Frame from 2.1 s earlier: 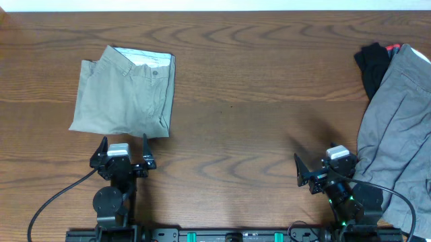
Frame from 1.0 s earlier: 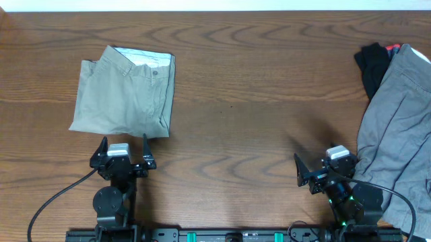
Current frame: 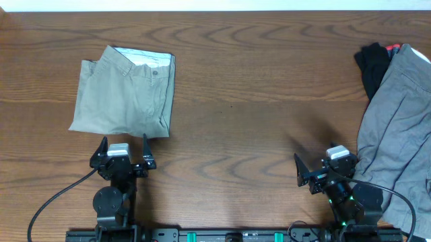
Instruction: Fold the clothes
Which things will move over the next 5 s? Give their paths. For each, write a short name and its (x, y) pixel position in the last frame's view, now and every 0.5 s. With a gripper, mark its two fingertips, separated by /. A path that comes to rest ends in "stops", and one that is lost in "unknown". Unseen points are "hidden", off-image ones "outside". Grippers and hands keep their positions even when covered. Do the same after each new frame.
gray shorts: (403, 140) (403, 140) (403, 140) (403, 140) (403, 140) (403, 140) (403, 140) (403, 140) (397, 132) (378, 108) (299, 117)
robot's left gripper: (109, 138)/(145, 135) (109, 138)/(145, 135) (112, 138)/(146, 134) (126, 146)/(159, 142) (115, 109)/(151, 102) (115, 111)/(152, 104) (115, 113)/(152, 107) (115, 114)/(152, 108) (116, 115)/(153, 109) (114, 112)/(152, 106) (101, 106)/(141, 99)
robot's right gripper: (296, 155)/(329, 144) (295, 154)/(329, 143) (288, 158)/(319, 143) (295, 142)/(326, 131) (296, 97)/(328, 97) (363, 49)/(392, 63) (398, 54)/(419, 72) (396, 61)/(411, 76) (406, 63)/(406, 63) (367, 6)/(367, 6) (231, 45)/(237, 42)

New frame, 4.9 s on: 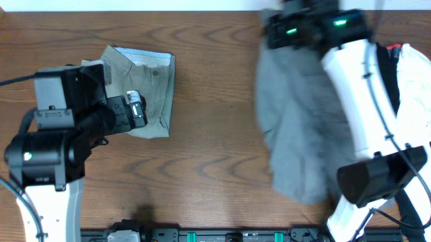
gray shorts: (308, 114) (264, 128) (264, 128) (261, 112) (258, 97) (256, 87) (256, 87) (256, 87) (256, 86) stops
robot's right gripper: (254, 35)/(254, 35) (252, 46)/(270, 40) (288, 86)/(289, 86) (270, 76)/(270, 76) (238, 41)/(241, 43) (279, 10)/(290, 12) (311, 74)/(332, 76) (274, 130)/(296, 129) (298, 126)/(303, 126) (298, 128)/(316, 131) (287, 159)/(305, 162)

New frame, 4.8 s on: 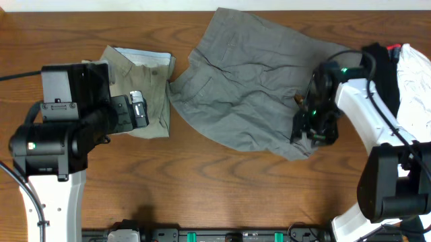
gray shorts: (256, 84) (260, 83) (265, 83) (269, 83) (271, 90) (271, 91) (271, 91) (265, 93) (257, 96) stops
robot's left gripper: (106, 108)/(146, 102) (106, 107)/(146, 103) (106, 107)/(146, 103) (106, 107)/(146, 102) (130, 114)/(165, 111) (165, 116)/(195, 120) (178, 123)/(197, 126) (181, 125)/(182, 125) (163, 110)/(164, 110) stops
robot's right gripper: (291, 145)/(310, 149) (280, 154)/(296, 159) (296, 149)/(296, 149) (334, 119)/(336, 120) (333, 119)/(361, 126) (319, 132)/(350, 141) (313, 137)/(345, 147) (313, 141)/(343, 151) (297, 160)/(321, 171) (306, 136)/(306, 136) (296, 157)/(315, 167)

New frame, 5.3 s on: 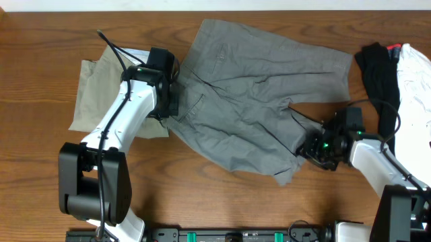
gray shorts: (255, 96) (257, 92) (259, 87) (258, 93) (258, 93) (257, 93) (259, 92) (261, 93) (258, 99) (259, 99) (262, 99)
robot's left gripper: (162, 111)/(163, 111) (162, 111)/(162, 111) (162, 111)/(162, 111) (161, 111)/(161, 111) (161, 111)/(161, 111) (161, 111)/(161, 111) (161, 112)/(161, 112) (161, 112)/(161, 112) (160, 112)/(161, 112) (156, 112)/(163, 113) (148, 107)/(167, 109)
robot's right gripper: (298, 152)/(307, 158) (305, 143)/(305, 143) (339, 91)/(340, 91) (311, 126)/(320, 130) (286, 164)/(298, 168) (275, 155)/(288, 161) (307, 152)/(308, 152) (323, 142)/(337, 144) (306, 156)/(319, 159) (304, 154)/(306, 155) (335, 132)/(337, 133)

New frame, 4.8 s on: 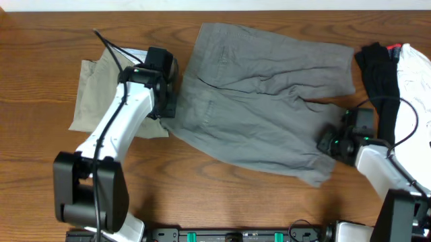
gray shorts: (262, 99) (262, 100) (262, 100) (264, 98) (270, 94) (272, 95) (270, 101) (269, 106) (263, 112) (254, 119) (251, 125)
robot's left gripper: (150, 110)/(167, 111) (147, 113)/(167, 115) (139, 106)/(163, 107) (135, 108)/(161, 109) (135, 109)/(161, 110) (156, 125)/(179, 125) (181, 148)/(201, 150) (194, 151)/(194, 151) (175, 157)/(176, 156) (157, 178)/(170, 174) (161, 149)/(183, 144)
robot's right gripper: (325, 143)/(326, 144) (322, 128)/(338, 136) (303, 173)/(322, 185) (307, 159)/(319, 168) (337, 143)/(337, 143) (336, 137)/(360, 147) (323, 144)/(351, 157) (322, 142)/(350, 156) (328, 127)/(350, 141) (334, 76)/(353, 85) (321, 74)/(335, 81)

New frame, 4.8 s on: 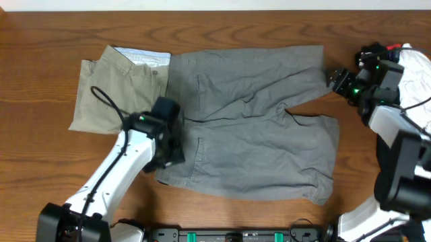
gray shorts: (249, 123) (254, 127) (258, 131) (259, 131) (259, 131) (259, 130) (265, 128) stops
robot's left gripper: (158, 165)/(178, 160) (162, 147)/(184, 141) (164, 142)/(186, 136) (166, 137)/(188, 133) (167, 138)/(189, 133) (169, 137)/(190, 133) (169, 135)/(191, 130) (169, 134)/(191, 130) (169, 132)/(192, 130) stops
robot's right gripper: (326, 71)/(341, 78) (320, 81)/(323, 82) (348, 91)/(353, 95) (356, 77)/(366, 84) (341, 79)/(349, 85) (337, 72)/(337, 72) (355, 48)/(355, 48) (359, 38)/(361, 39) (362, 54)/(369, 66) (352, 96)/(362, 104) (365, 122)/(370, 125)

